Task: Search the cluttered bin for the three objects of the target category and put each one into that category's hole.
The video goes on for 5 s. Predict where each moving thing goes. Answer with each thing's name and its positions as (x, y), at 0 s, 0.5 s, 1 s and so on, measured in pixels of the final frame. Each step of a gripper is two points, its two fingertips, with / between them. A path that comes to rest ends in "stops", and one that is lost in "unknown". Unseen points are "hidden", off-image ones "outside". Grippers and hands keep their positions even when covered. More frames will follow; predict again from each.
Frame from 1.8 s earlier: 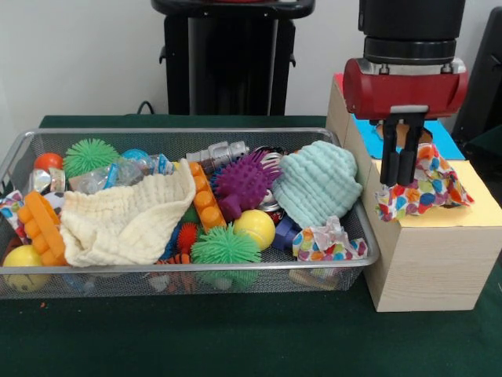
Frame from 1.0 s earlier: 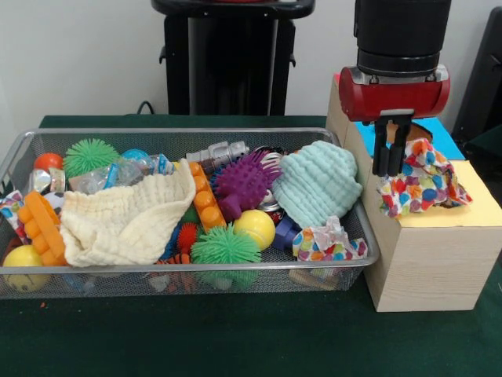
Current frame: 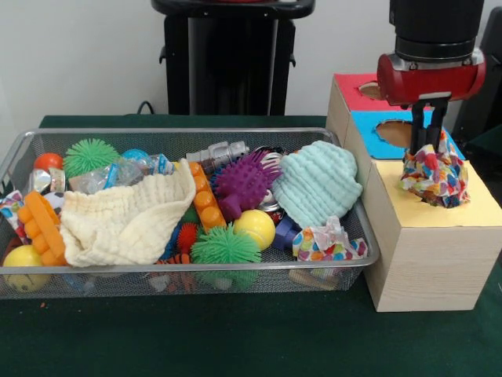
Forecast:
crumpled polka-dot paper: (435, 173) (436, 178) (434, 186) (433, 187) (433, 187) (434, 187) (434, 187) (435, 186) (439, 183) (439, 183) (436, 190)
gripper: (419, 156)/(419, 156) (432, 158)/(432, 158) (413, 199)/(413, 199) (414, 199)/(414, 199) (414, 198)/(414, 198) (414, 198)/(414, 198) (414, 198)/(414, 198) (415, 197)/(415, 197) (429, 191)/(429, 191) (429, 190)/(429, 190) (420, 217)/(420, 217)

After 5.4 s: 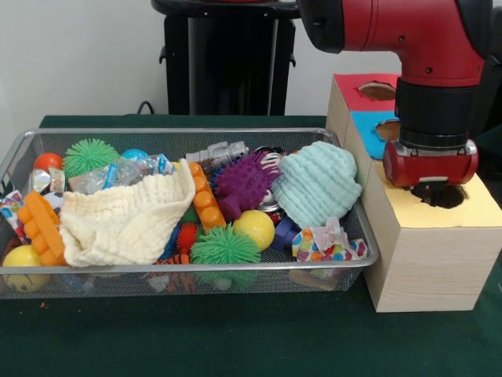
gripper: (420, 233)/(420, 233) (418, 228)/(418, 228) (425, 179)/(425, 179) (434, 138)/(434, 138) (433, 106)/(433, 106) (301, 94)/(301, 94) (221, 111)/(221, 111) (266, 155)/(266, 155) (339, 155)/(332, 156) (344, 159)/(308, 161) (335, 175)/(295, 177)

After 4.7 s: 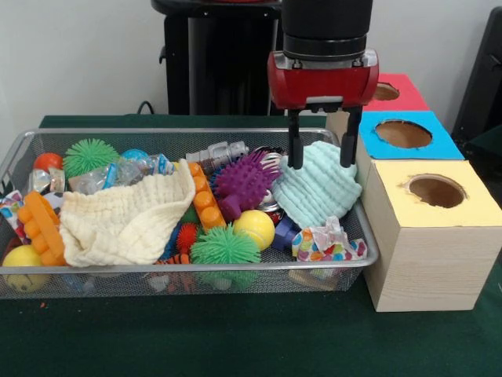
gripper: (335, 167)/(298, 169) (339, 180)/(299, 182) (384, 185)/(343, 188) (380, 197)/(341, 200) (360, 205)/(322, 207) (338, 211)/(299, 213) (331, 226)/(295, 228) (329, 223)/(295, 226) (331, 224)/(299, 227) (327, 236)/(296, 240) (325, 248)/(294, 252)

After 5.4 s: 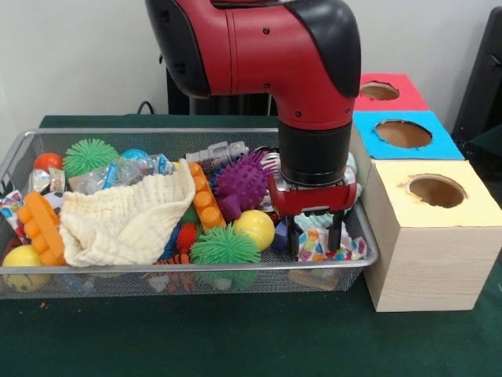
gripper: (325, 251)/(296, 255) (336, 231)/(308, 236) (326, 219)/(326, 219) (326, 219)/(326, 219) (333, 220)/(319, 222) (339, 222)/(312, 227) (341, 234)/(313, 238) (342, 256)/(323, 258) (332, 264)/(332, 264) (333, 266)/(332, 266) (348, 259)/(315, 263)

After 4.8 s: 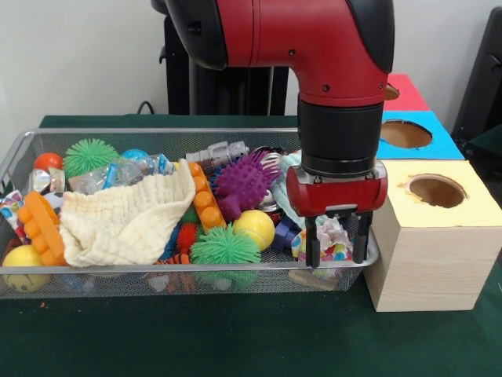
gripper: (336, 265)/(329, 266) (346, 254)/(313, 258) (337, 234)/(307, 238) (325, 242)/(316, 243) (321, 249)/(321, 249) (323, 240)/(323, 240) (329, 185)/(329, 185) (332, 158)/(327, 158) (329, 161)/(297, 163) (323, 179)/(292, 182) (331, 194)/(302, 197)

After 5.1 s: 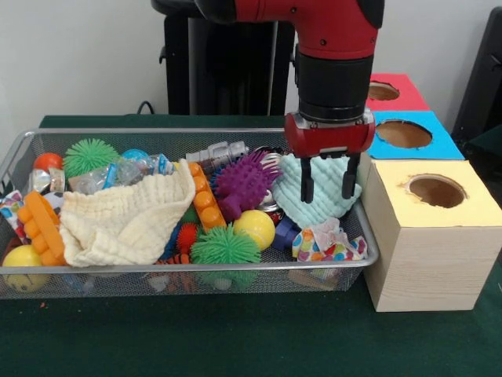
crumpled polka-dot paper: (328, 247) (328, 247) (328, 247) (329, 249) (328, 253) (327, 252) (325, 249) (322, 243) (314, 214) (300, 163) (301, 130)
gripper: (337, 197)/(309, 201) (345, 219)/(316, 224) (344, 235)/(315, 239) (345, 252)/(315, 257) (338, 258)/(310, 262) (335, 252)/(312, 255) (322, 248)/(322, 248) (321, 248)/(321, 248) (315, 205)/(315, 205) (294, 137)/(294, 137) (302, 83)/(302, 83)

